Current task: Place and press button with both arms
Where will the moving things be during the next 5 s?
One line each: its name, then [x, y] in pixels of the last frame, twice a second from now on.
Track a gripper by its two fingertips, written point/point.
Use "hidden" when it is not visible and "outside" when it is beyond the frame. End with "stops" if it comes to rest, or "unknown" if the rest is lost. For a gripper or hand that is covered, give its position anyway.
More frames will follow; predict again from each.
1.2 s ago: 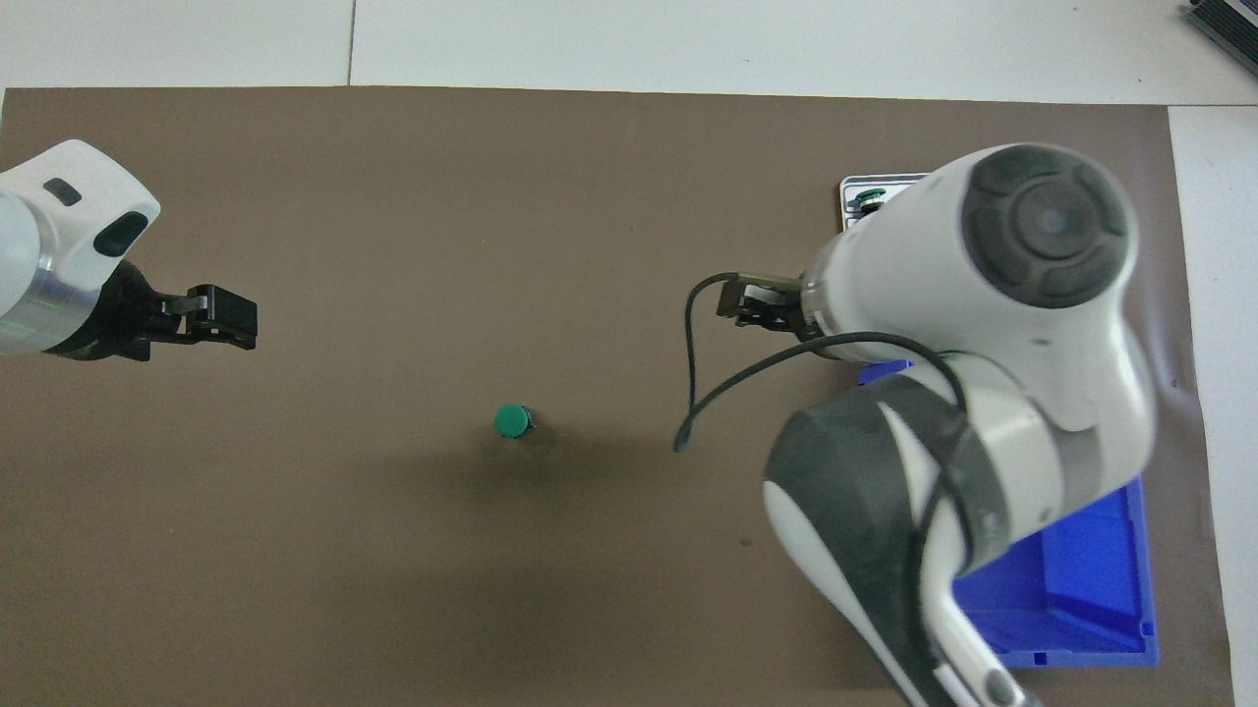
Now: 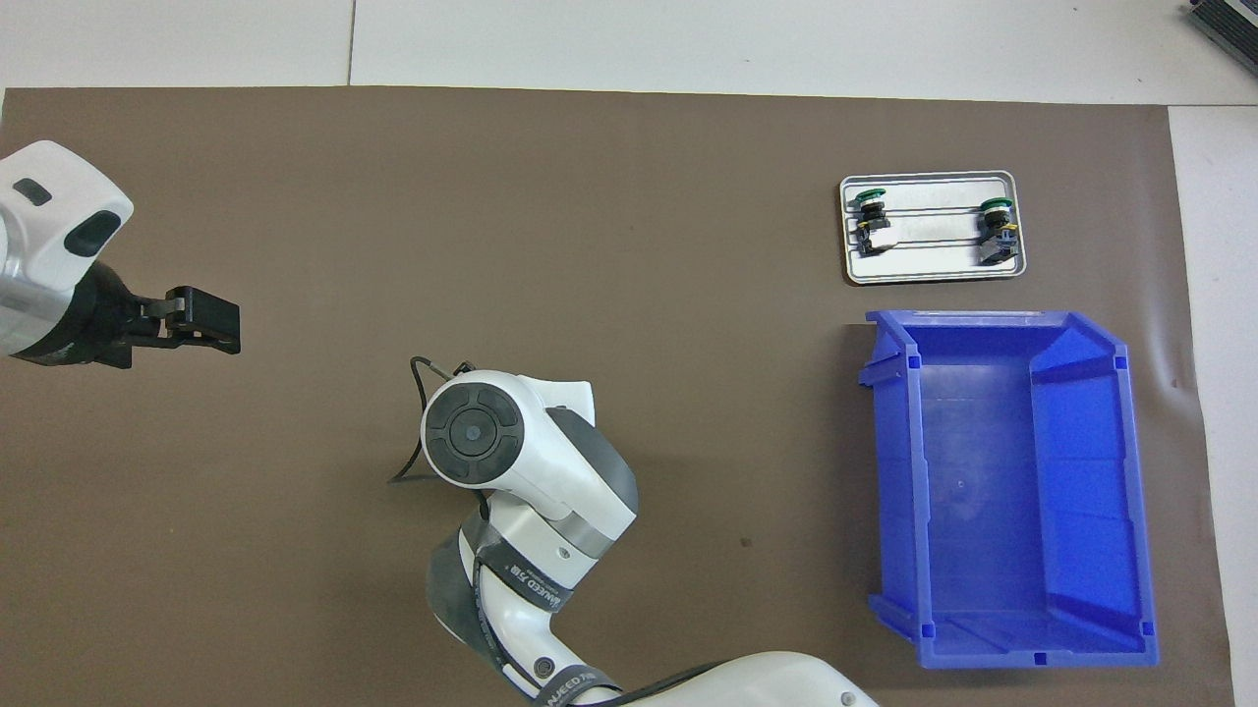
robot's right gripper: [542, 435]/[488, 387] [541, 440]/[489, 394] [531, 426]/[510, 408] [601, 363]/[575, 346] [826, 307]/[792, 299] [1044, 350]/[1011, 352] [1016, 408]/[986, 411] [974, 401]/[947, 403] [1008, 385]/[938, 387] [1094, 338]/[1009, 331] [1235, 342]/[1128, 330]

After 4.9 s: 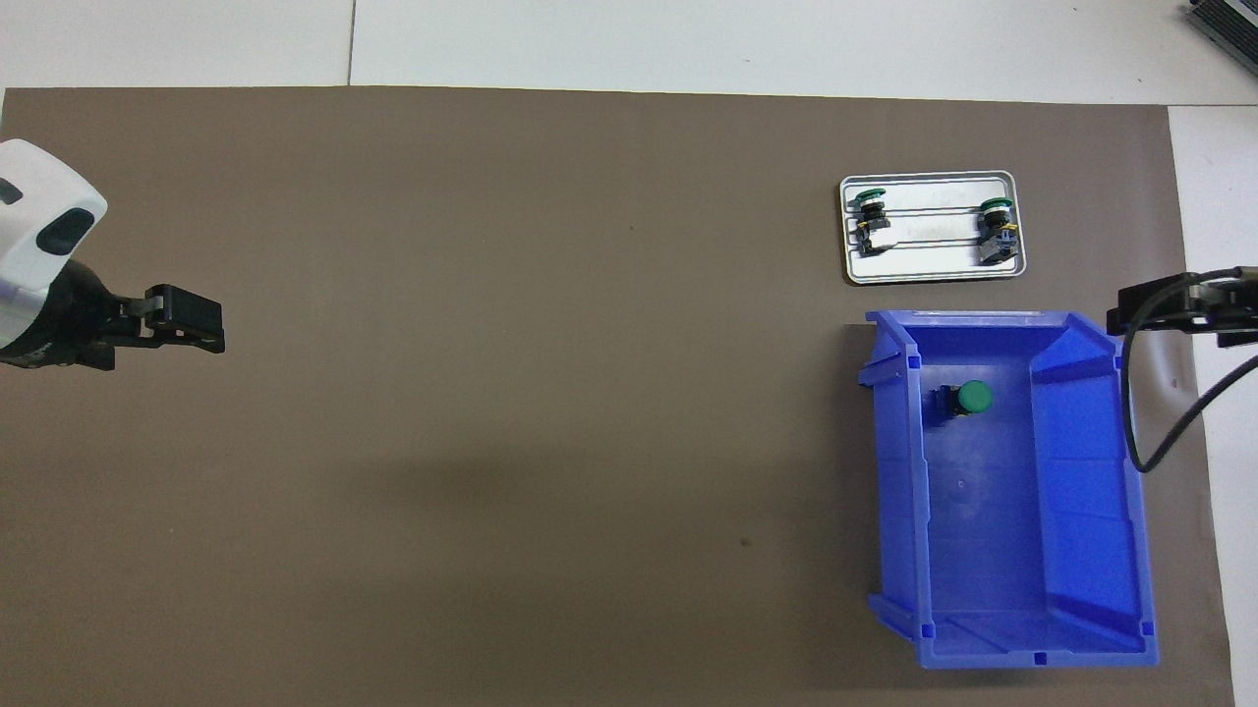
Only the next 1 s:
robot's right gripper: [1219, 335]/[1115, 323] [1246, 351]/[1137, 340] [1242, 368]/[1131, 361]

